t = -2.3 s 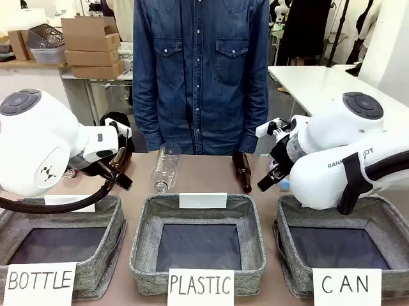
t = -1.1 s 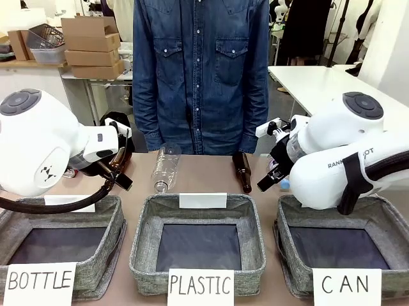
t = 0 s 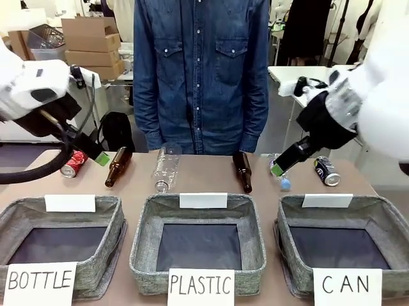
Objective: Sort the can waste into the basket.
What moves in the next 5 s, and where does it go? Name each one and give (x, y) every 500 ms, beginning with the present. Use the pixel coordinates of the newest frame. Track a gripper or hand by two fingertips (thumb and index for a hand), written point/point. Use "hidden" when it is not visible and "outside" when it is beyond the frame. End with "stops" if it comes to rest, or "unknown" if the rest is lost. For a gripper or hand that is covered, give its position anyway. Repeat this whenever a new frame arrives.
small plastic bottle with blue cap: (279, 171) (279, 171) (279, 171) (279, 171) (279, 171) (269, 155) (212, 52) (202, 34) (195, 209) (200, 223) (204, 238)
hand on the left: (162, 163)/(157, 171) (162, 163)/(157, 171) (162, 163)/(157, 171) (162, 163)/(157, 171) (161, 163)/(156, 171) (160, 163)/(156, 171) (160, 163)/(156, 171) (159, 162)/(155, 170) (157, 156)/(151, 166) (157, 158)/(152, 167) (157, 161)/(152, 169)
hand on the right: (238, 164)/(242, 172) (239, 163)/(244, 171) (240, 161)/(245, 170) (242, 160)/(247, 169) (257, 166)/(267, 171) (264, 152)/(269, 159) (229, 49)/(206, 59) (213, 35)/(194, 40) (188, 198)/(201, 219) (199, 178)/(209, 193) (211, 158)/(216, 167)
robot's left gripper: (101, 161)/(79, 146) (30, 123)/(39, 137) (11, 91)/(24, 124) (1, 86)/(19, 122) (28, 105)/(24, 131) (26, 124)/outside (31, 124)/outside (62, 139)/(39, 141) (78, 160)/(59, 159) (82, 164)/(63, 163) (78, 167)/(70, 167)
robot's right gripper: (299, 156)/(275, 169) (316, 148)/(307, 127) (401, 105)/(407, 65) (387, 107)/(395, 66) (390, 109)/(398, 68) stops

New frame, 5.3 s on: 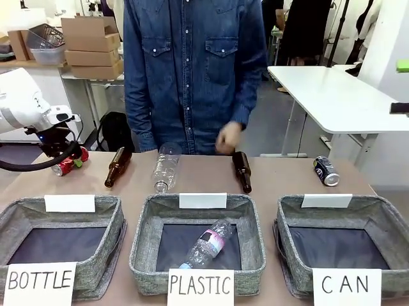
crushed red can: (71, 161) (68, 159) (64, 150) (49, 133) (25, 125) (21, 131) (65, 137) (197, 171) (238, 191) (279, 211) (320, 231)
large clear plastic bottle: (166, 168) (166, 168) (166, 168) (166, 168) (166, 168) (167, 166) (177, 131) (196, 17) stops
hand on the left: (157, 162)/(152, 170) (150, 160)/(145, 169) (150, 159)/(144, 168) (159, 161)/(154, 169) (170, 158)/(160, 165) (182, 148)/(162, 155) (184, 118)/(166, 134) (177, 18)/(182, 31) stops
hand on the right: (218, 145)/(220, 152) (228, 154)/(233, 162) (228, 155)/(232, 163) (235, 158)/(239, 167) (237, 160)/(241, 169) (233, 161)/(238, 170) (233, 161)/(238, 170) (233, 161)/(237, 170) outside outside outside
robot's left gripper: (80, 166)/(66, 165) (77, 167)/(71, 166) (72, 163)/(72, 163) (65, 145)/(65, 145) (36, 149)/(36, 149) (35, 150)/(35, 150) (78, 151)/(78, 151) (216, 192)/(216, 192) (347, 196)/(347, 196) (394, 228)/(394, 228) (392, 235)/(379, 206)
robot's right gripper: (390, 108)/(398, 67) (390, 108)/(398, 67) (390, 108)/(398, 67) (390, 108)/(398, 67) (390, 107)/(398, 67) (390, 108)/(398, 67) (390, 108)/(398, 67) (390, 107)/(398, 67) outside outside outside

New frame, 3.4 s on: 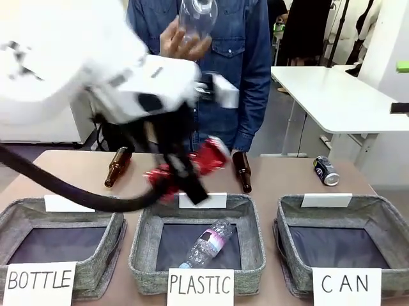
crushed red can: (189, 167) (230, 187) (271, 207) (312, 227) (353, 247) (359, 250) stops
large clear plastic bottle: (196, 17) (196, 17) (196, 17) (195, 17) (195, 17) (195, 17) hidden (194, 17) (188, 62) (178, 192) (180, 228)
hand on the left: (177, 18)/(182, 31) (177, 18)/(182, 30) (177, 17)/(182, 30) (177, 17)/(183, 29) (176, 16)/(183, 28) (176, 16)/(183, 28) outside (174, 17)/(180, 29) (174, 49)/(191, 82) (183, 163)/(178, 199) (181, 173)/(174, 199)
robot's left gripper: (188, 186)/(188, 186) (324, 192)/(324, 192) (396, 225)/(396, 225) (392, 237)/(378, 206) (391, 231)/(379, 205) (377, 233)/(361, 197) (296, 204)/(281, 171) (183, 181)/(162, 159) (39, 129)/(30, 139) outside outside
robot's right gripper: (390, 107)/(398, 67) outside outside outside outside outside outside outside (323, 108)/(323, 69) (317, 98)/(319, 57) (315, 99)/(317, 57)

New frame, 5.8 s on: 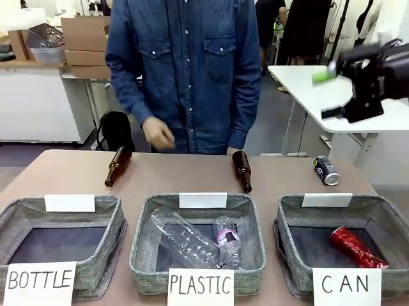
dark blue can: (327, 171) (327, 171) (327, 171) (327, 171) (327, 171) (327, 171) (327, 171) (326, 171) (338, 165) (353, 157) (373, 153)
brown glass bottle: (242, 171) (242, 171) (242, 171) (242, 171) (242, 171) (233, 156) (191, 78) (195, 42) (182, 30) (166, 25) (132, 53)
hand on the left: (173, 140)/(172, 147) (150, 159)/(145, 168) (154, 158)/(150, 168) (162, 158)/(158, 168) (167, 159)/(162, 168) (165, 160)/(159, 170) (163, 160)/(158, 170) (175, 137)/(173, 146) (171, 99)/(174, 108) (163, 57)/(172, 66) (143, 49)/(145, 67)
hand on the right: (228, 158)/(232, 167) (220, 154)/(224, 163) (222, 155)/(227, 164) (230, 146)/(237, 157) (233, 151)/(243, 160) (224, 153)/(232, 160) (195, 66)/(181, 87) (204, 37)/(184, 47) (209, 61)/(195, 71) (212, 99)/(208, 110) (223, 142)/(227, 150)
robot's right gripper: (320, 114)/(313, 80) (379, 152)/(346, 141) (395, 154)/(358, 143) (375, 153)/(342, 148) (347, 167)/(322, 163) (340, 177)/(317, 173) (334, 180)/(320, 177) (332, 179)/(320, 176) (330, 180)/(321, 178) (332, 166)/(323, 164) (379, 161)/(367, 159)

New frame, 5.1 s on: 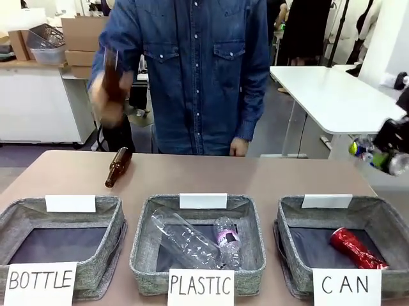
dark blue can: (380, 156) (390, 199) (393, 197) (392, 259) (330, 261) stops
brown glass bottle: (112, 86) (62, 244) (56, 244) (47, 247) stops
brown glass bottle: (119, 166) (119, 166) (119, 166) (119, 166) (119, 166) (119, 166) (119, 166) (127, 158) (161, 119) (174, 75) (156, 82)
hand on the left: (130, 75)/(120, 101) (75, 235)/(45, 254) (96, 183)/(66, 193) (166, 154)/(161, 161) (153, 159)/(148, 168) (151, 159)/(146, 169) (153, 155)/(145, 164) (138, 149)/(120, 154) (165, 107)/(151, 123) (169, 70)/(169, 79) (144, 75)/(149, 91)
hand on the right: (231, 154)/(236, 159) (233, 155)/(237, 161) (233, 158)/(237, 166) (231, 161)/(236, 170) (224, 156)/(229, 164) (225, 157)/(229, 166) (232, 162)/(237, 170) (237, 163)/(241, 171) (235, 163)/(240, 171) stops
robot's right gripper: (386, 166)/(374, 164) outside/(407, 212) outside/(406, 204) outside/(401, 200) outside/(399, 197) (389, 150)/(380, 137) (378, 84)/(402, 40) stops

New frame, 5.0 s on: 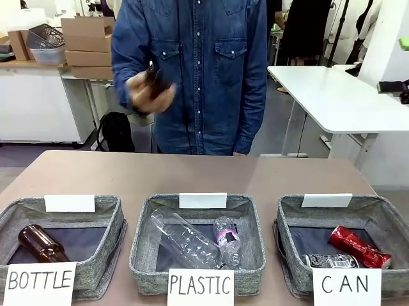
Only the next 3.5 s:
brown glass bottle: (156, 82) (76, 215) (74, 237) (70, 239) stops
hand on the left: (144, 75)/(149, 91) (90, 204)/(75, 219) (90, 220)/(84, 236) (103, 196)/(84, 201) (158, 152)/(153, 158) (156, 154)/(152, 163) (150, 160)/(145, 169) (160, 160)/(155, 169)
hand on the right: (233, 163)/(238, 171) (236, 158)/(240, 166) (234, 156)/(239, 164) (232, 159)/(236, 168) (226, 160)/(230, 169) (221, 157)/(226, 166) (221, 156)/(226, 165) (229, 160)/(233, 168)

